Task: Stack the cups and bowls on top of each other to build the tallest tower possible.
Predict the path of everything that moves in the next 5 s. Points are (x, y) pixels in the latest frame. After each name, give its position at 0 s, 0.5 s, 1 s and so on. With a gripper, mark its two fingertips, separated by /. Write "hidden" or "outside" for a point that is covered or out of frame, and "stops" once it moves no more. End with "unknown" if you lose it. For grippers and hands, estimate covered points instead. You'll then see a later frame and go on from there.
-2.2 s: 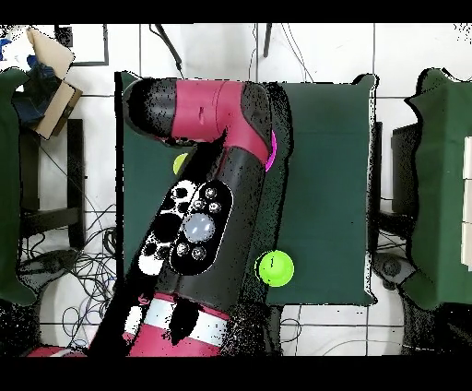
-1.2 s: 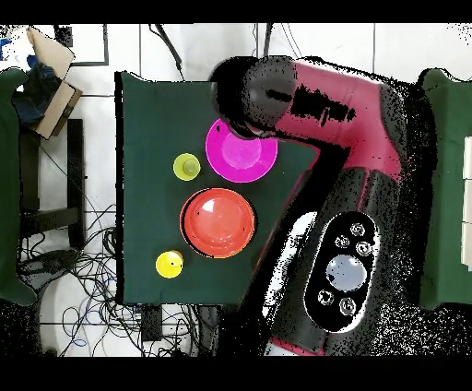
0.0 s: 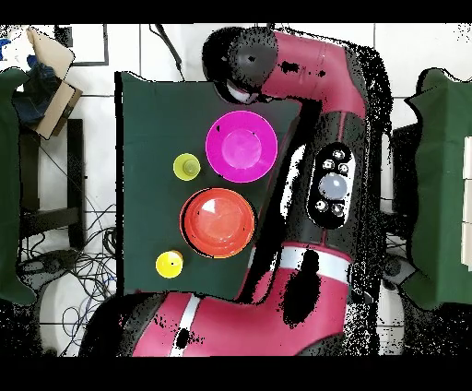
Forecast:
gripper: (255, 75)/(268, 87) (240, 71)/(253, 81) (224, 82)/(237, 92) (216, 87)/(229, 97) (204, 82)/(217, 92) (210, 100)/(221, 109) (217, 114)/(227, 122) (214, 121)/(223, 129) (220, 123)/(220, 123) (226, 120)/(226, 120) (234, 117)/(234, 117)

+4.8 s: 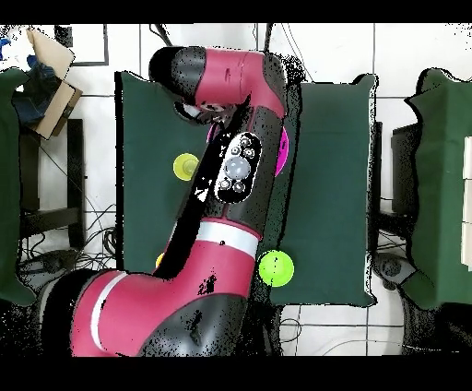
magenta bowl: (247, 145) (239, 152) (237, 162) (233, 184) (210, 204) (206, 211) (198, 218) (200, 220) (202, 222) (205, 224) (212, 228)
gripper: (231, 118)/(231, 118) (235, 115)/(235, 115) (233, 127)/(233, 127) (225, 148)/(225, 148) (205, 169)/(205, 169) (194, 174)/(194, 174) (187, 184)/(187, 184) (191, 186)/(191, 186) (193, 187)/(193, 187) (192, 189)/(192, 189) (196, 192)/(196, 192)

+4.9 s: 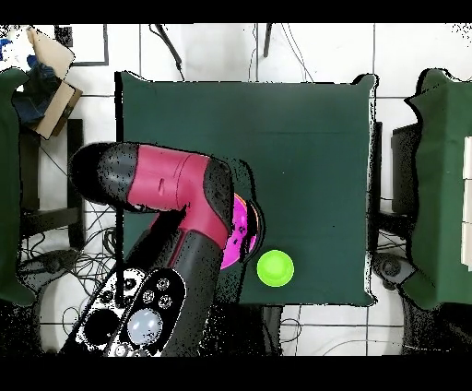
magenta bowl: (212, 227) (215, 233) (218, 238) (219, 238) (220, 234) (221, 231) (222, 231) (226, 238) (229, 239) (231, 237) (237, 224)
gripper: (195, 191)/(195, 191) (200, 196)/(200, 196) (202, 202)/(202, 202) (203, 203)/(203, 203) (204, 201)/(204, 201) (206, 195)/(206, 195) (210, 196)/(210, 196) (213, 203)/(213, 203) (213, 205)/(213, 205) (214, 204)/(214, 204) (213, 198)/(220, 209)

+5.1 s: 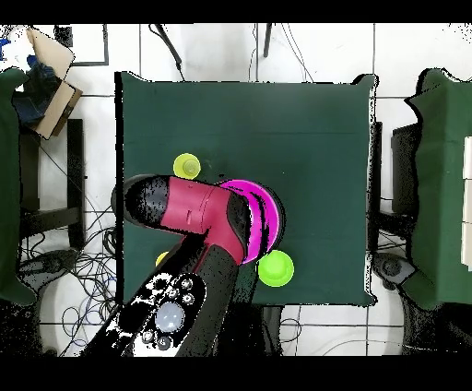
magenta bowl: (238, 221) (243, 202) (246, 193) (246, 192) (240, 190) (240, 188) (243, 188) (243, 187) (241, 193) (242, 209) (243, 207)
gripper: (212, 197)/(221, 210) (212, 197)/(221, 210) (212, 196)/(221, 209) (212, 195)/(221, 209) (207, 193)/(216, 207) (204, 190)/(214, 204) (208, 189)/(217, 203) (206, 188)/(216, 201) (203, 187)/(212, 201) (208, 189)/(208, 190) (210, 190)/(210, 190)

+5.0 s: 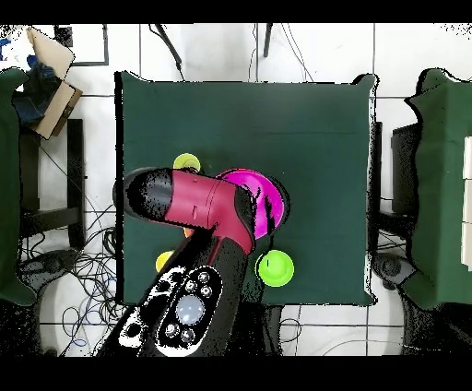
magenta bowl: (243, 207) (246, 208) (239, 207) (231, 206) (227, 205) (231, 207) (234, 211) (227, 226) (221, 248) (213, 266) (208, 262)
gripper: (210, 190)/(210, 190) (212, 190)/(212, 190) (212, 190)/(212, 190) (200, 188)/(200, 188) (195, 188)/(195, 188) (203, 190)/(203, 190) (207, 193)/(207, 193) (205, 207)/(205, 207) (202, 221)/(202, 221) (196, 233)/(196, 233) (187, 235)/(187, 235)

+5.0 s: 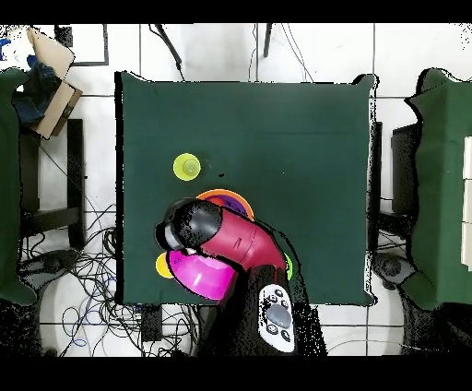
magenta bowl: (208, 262) (203, 262) (208, 260) (220, 260) (235, 259) (242, 259) (243, 258) (237, 257) (235, 256) (232, 257) (225, 259)
gripper: (187, 235)/(187, 235) (182, 236)/(182, 236) (186, 239)/(186, 239) (200, 239)/(200, 239) (221, 234)/(221, 234) (228, 230)/(228, 230) (229, 229)/(229, 229) (224, 224)/(224, 224) (223, 223)/(223, 223) (218, 226)/(218, 226) (209, 230)/(209, 230)

